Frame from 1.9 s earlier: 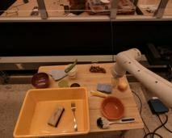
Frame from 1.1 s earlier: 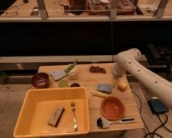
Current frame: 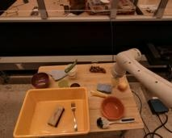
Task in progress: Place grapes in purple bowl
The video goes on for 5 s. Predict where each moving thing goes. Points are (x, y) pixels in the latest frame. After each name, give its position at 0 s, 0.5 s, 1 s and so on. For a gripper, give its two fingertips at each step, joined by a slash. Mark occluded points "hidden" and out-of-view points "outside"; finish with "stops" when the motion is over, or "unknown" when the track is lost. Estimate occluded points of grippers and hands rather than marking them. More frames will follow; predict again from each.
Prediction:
robot's right gripper: (111, 71)/(113, 87) (111, 71)/(113, 87) (107, 66)/(109, 82) (100, 57)/(102, 71) (100, 56)/(102, 71) (100, 56)/(102, 71) (104, 57)/(101, 71) (106, 58)/(100, 71) (102, 59)/(94, 70) (102, 62)/(92, 71) (102, 64)/(92, 72)

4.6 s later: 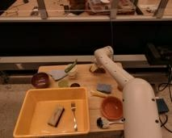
bunch of dark red grapes: (97, 70) (97, 70) (97, 70) (97, 69) (97, 68) (97, 67) (94, 66) (90, 63) (86, 60) (77, 56) (75, 60)
robot's right gripper: (102, 62)/(92, 71) (102, 65)/(92, 72) (101, 67)/(93, 73) (97, 70)/(96, 71) (97, 70)/(97, 70) (97, 69)/(97, 69) (96, 68)/(96, 69) (96, 68)/(96, 68) (87, 62)/(87, 63) (79, 58)/(79, 59) (76, 62)/(77, 63)

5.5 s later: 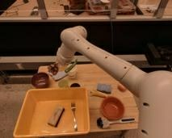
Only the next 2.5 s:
bunch of dark red grapes: (56, 67) (44, 74) (38, 76) (39, 76) (39, 75) (40, 74)
robot's right gripper: (60, 69)/(61, 70) (42, 76)/(42, 77) (38, 79)/(38, 80) (39, 77)/(39, 78) (39, 74)/(39, 75) (41, 72)/(38, 79)

